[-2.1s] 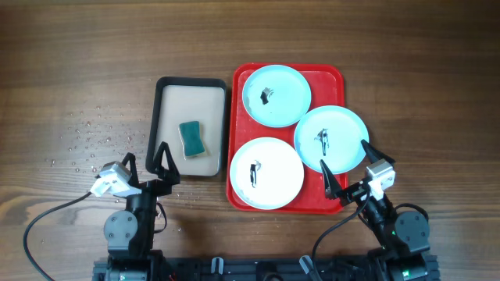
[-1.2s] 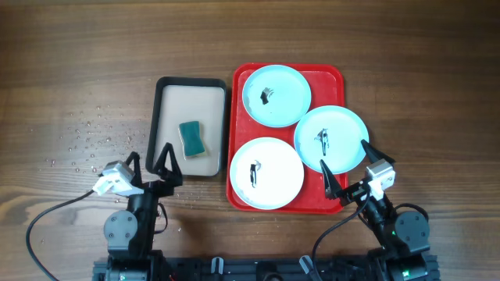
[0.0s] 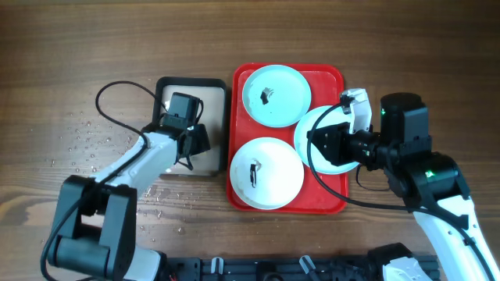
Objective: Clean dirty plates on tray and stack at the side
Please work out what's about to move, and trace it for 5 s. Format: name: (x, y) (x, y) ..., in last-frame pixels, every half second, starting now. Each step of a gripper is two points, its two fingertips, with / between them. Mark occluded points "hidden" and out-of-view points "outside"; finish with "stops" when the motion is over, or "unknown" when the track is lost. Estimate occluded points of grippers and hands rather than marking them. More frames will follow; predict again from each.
green and yellow sponge: hidden (194, 142) (193, 145) (200, 144) (233, 149) (258, 153) (256, 151) (262, 160) hidden (250, 155) (229, 145)
white plate: (266, 173) (266, 173) (266, 173) (266, 172) (266, 163) (266, 157) (266, 156) (267, 156) (268, 152) (266, 156) (265, 156)
light blue plate: (331, 140) (331, 140) (331, 140) (332, 139) (334, 136) (336, 134) (337, 134) (337, 134) (340, 133) stops
mint green plate: (277, 96) (277, 96) (277, 96) (277, 96) (278, 94) (279, 92) (280, 90) (281, 91) (285, 85) stops
robot's left gripper: (193, 145)/(196, 144) (188, 132)/(193, 131) (187, 143)/(195, 141) (194, 135)/(194, 135) (226, 135)/(226, 135) (253, 149)/(253, 149) (262, 144)/(262, 144) (246, 160)/(246, 160) (276, 138)/(276, 138) (273, 155)/(273, 155) (233, 141)/(233, 141)
robot's right gripper: (309, 134)/(315, 132) (309, 136)/(315, 135) (309, 164)/(317, 164) (304, 171)/(313, 171) (299, 161)/(299, 161) stops

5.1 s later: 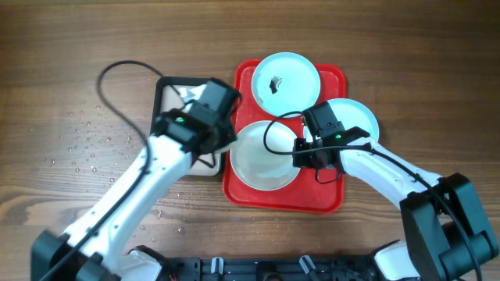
green and yellow sponge: (224, 143) (183, 153) stops
white plate: (265, 155) (279, 147) (277, 139) (275, 132) (273, 125) (273, 125) (273, 125) (274, 125) (276, 127) (283, 143) (373, 131)
robot's left gripper: (219, 132)/(219, 132) (173, 139)/(180, 135) (164, 140)/(198, 124) stops
robot's right gripper: (300, 157)/(300, 157) (317, 142)/(317, 142) (304, 127)/(304, 127) (302, 121)/(303, 121) (303, 121)/(303, 121) (303, 121)/(303, 121) (303, 121)/(303, 121) (303, 121)/(303, 121) (303, 121)/(303, 121) (310, 135)/(310, 135) (422, 126)/(422, 126)

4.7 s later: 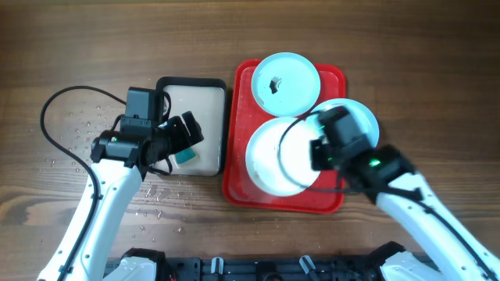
green and yellow sponge: (184, 152) (184, 152) (184, 152) (184, 152) (184, 152) (184, 152) hidden (184, 153) (185, 155) (220, 144) (255, 136)
white plate: (284, 156) (432, 114) (415, 135) stops
light blue plate: (341, 132) (341, 132) (341, 132) (340, 132) (324, 137) (279, 162) stops
robot's left gripper: (163, 143)/(198, 127) (163, 143)/(198, 127) (163, 143)/(198, 127) (163, 143)/(198, 127) (163, 143)/(198, 127) (165, 143)/(199, 126) (188, 161)/(188, 161) (169, 147)/(179, 142) (172, 148)/(186, 142) (184, 152)/(184, 152) (266, 138)/(266, 138)
robot's right gripper: (321, 145)/(321, 145) (460, 142)/(460, 142) (415, 137)/(425, 150) (373, 125)/(381, 128) (359, 144)/(359, 144) (312, 149)/(319, 149) (316, 143)/(323, 143) (316, 143)/(323, 143) (317, 146)/(324, 146) (320, 143)/(329, 143) (310, 157)/(312, 158)

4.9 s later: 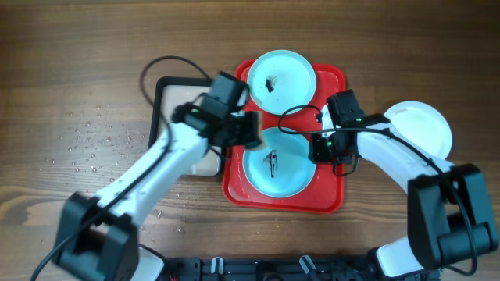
green and yellow sponge: (255, 133) (254, 147) (274, 165) (267, 163) (276, 154) (251, 151) (191, 129) (187, 140) (184, 148) stops
light blue plate: (279, 162) (276, 159) (275, 158) (276, 153) (278, 151) (274, 152) (273, 150) (283, 138) (288, 129) (279, 133) (277, 136)
robot's left gripper: (251, 131)/(251, 130) (275, 154)/(275, 154) (275, 151)/(275, 151) (249, 164)/(250, 164) (286, 148)/(286, 148) (246, 148)/(246, 148) (187, 122)/(187, 122) (174, 137)/(187, 132) (160, 133)/(197, 118) stops
robot's right gripper: (310, 157)/(316, 157) (309, 157)/(309, 157) (308, 158)/(308, 158) (307, 158)/(307, 158) (309, 157)/(309, 157) (307, 157)/(307, 157) (305, 150)/(306, 150) (324, 136)/(325, 136) (312, 123)/(312, 123) (297, 126)/(297, 126) (295, 127)/(295, 127)

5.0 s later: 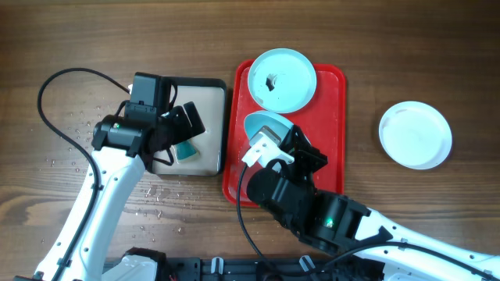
light blue plate: (277, 136) (277, 136) (288, 138) (367, 135) (416, 134) stops
mint green plate: (282, 80) (282, 80) (282, 80) (282, 80) (282, 80) (281, 87) (278, 116) (275, 148) stops
robot's left gripper: (160, 134)/(197, 119) (160, 134)/(197, 119) (160, 134)/(197, 119) (161, 134)/(197, 119) (161, 134)/(197, 119) (161, 134)/(198, 119) (161, 134)/(198, 119) (170, 136)/(194, 126) (186, 155)/(186, 155) (170, 142)/(186, 134) (172, 147)/(201, 136)
robot's right gripper: (295, 127)/(295, 127) (295, 127)/(295, 127) (308, 126)/(308, 126) (423, 131)/(424, 132) (391, 124)/(402, 133) (303, 82)/(320, 81) (323, 125)/(323, 125) (306, 152)/(316, 154) (311, 146)/(324, 145) stops

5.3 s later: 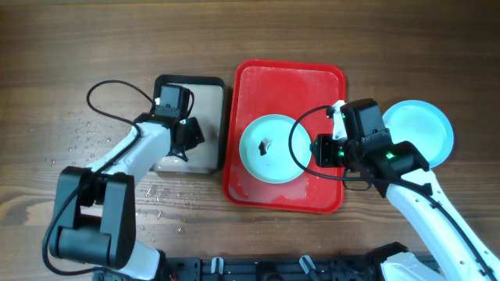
green and yellow sponge: hidden (245, 117) (277, 144) (277, 139) (284, 137) (291, 135) (299, 133) hidden (182, 154) stops
mint green plate: (275, 148) (275, 148) (275, 148) (276, 146) (278, 146) (280, 145) (281, 144) (275, 147) (276, 152) (279, 147) (284, 137)
robot's left gripper: (188, 143)/(190, 142) (218, 121)/(218, 121) (278, 149)/(278, 149) (263, 143)/(263, 143) (265, 160)/(265, 160) (273, 138)/(273, 138) (300, 147)/(300, 147) (246, 153)/(246, 153) (186, 126)/(186, 126) (166, 139)/(200, 125) (166, 141)/(201, 127)
robot's right gripper: (312, 146)/(324, 146) (316, 149)/(328, 149) (309, 153)/(310, 153) (309, 152)/(310, 152) (308, 153)/(308, 153) (310, 152)/(311, 152) (313, 151)/(313, 151) (308, 152)/(309, 152) (306, 150)/(307, 150) (323, 130)/(323, 130) (312, 126)/(312, 126)

